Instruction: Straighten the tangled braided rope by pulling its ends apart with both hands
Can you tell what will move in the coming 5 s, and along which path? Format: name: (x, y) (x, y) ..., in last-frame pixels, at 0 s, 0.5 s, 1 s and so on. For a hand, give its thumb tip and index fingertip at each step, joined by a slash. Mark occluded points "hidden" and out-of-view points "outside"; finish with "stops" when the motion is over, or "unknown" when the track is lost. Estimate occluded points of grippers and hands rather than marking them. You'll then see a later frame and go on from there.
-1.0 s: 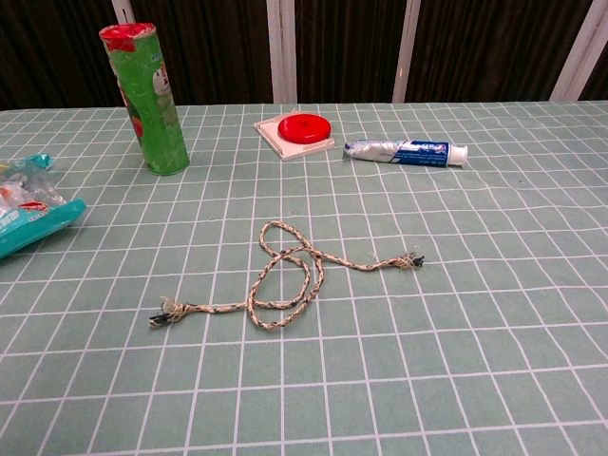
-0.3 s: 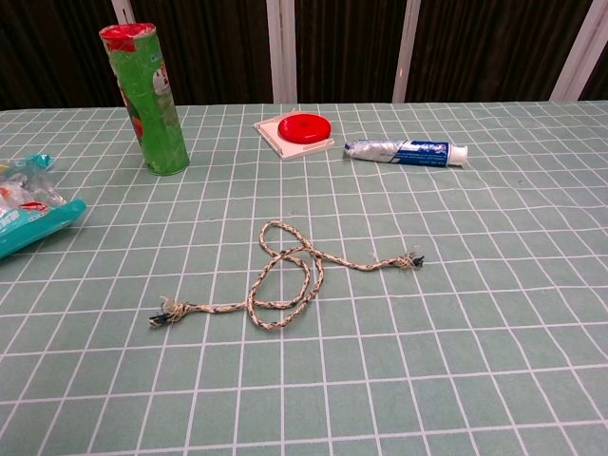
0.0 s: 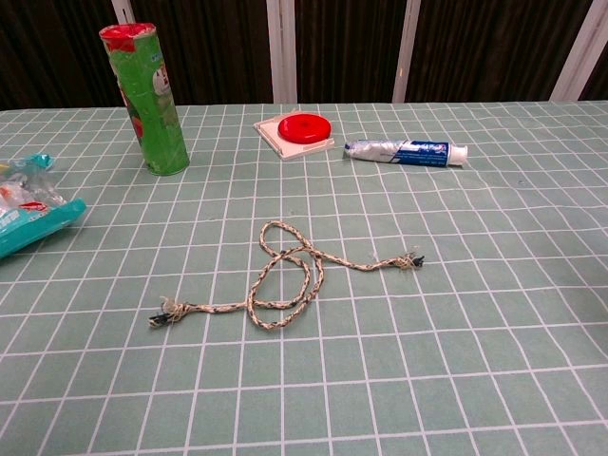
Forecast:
braided rope: (287, 276) (287, 276) (287, 276) (287, 276) (287, 276) (288, 276) (291, 274) (301, 272) (306, 271) (310, 269) (312, 269)
left robot hand: outside outside outside outside outside outside outside (116, 296)/(136, 260) (147, 311)/(164, 277) (175, 322)/(187, 296) (186, 321)/(190, 309)
right robot hand: outside (466, 246)/(448, 208) (413, 265)/(404, 238) (394, 275)/(389, 253) (394, 271)/(391, 257) (397, 269)/(397, 259) (405, 254)/(405, 246) (428, 235)/(428, 227) (442, 229)/(444, 221) (450, 225)/(452, 218) (456, 223)/(458, 216)

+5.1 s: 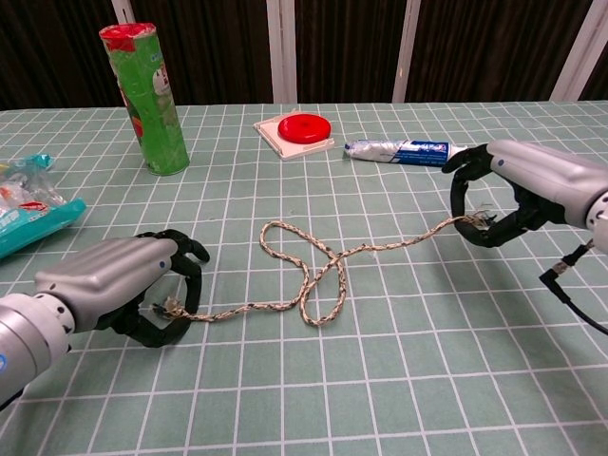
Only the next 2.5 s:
braided rope: (313, 269) (315, 262) (312, 237) (306, 220) (304, 209) (304, 231)
left robot hand: (187, 320)/(190, 312) (149, 287)/(152, 278) (43, 206)/(46, 197) outside outside outside
right robot hand: (457, 223)/(459, 216) (469, 217)/(470, 209) outside outside outside outside

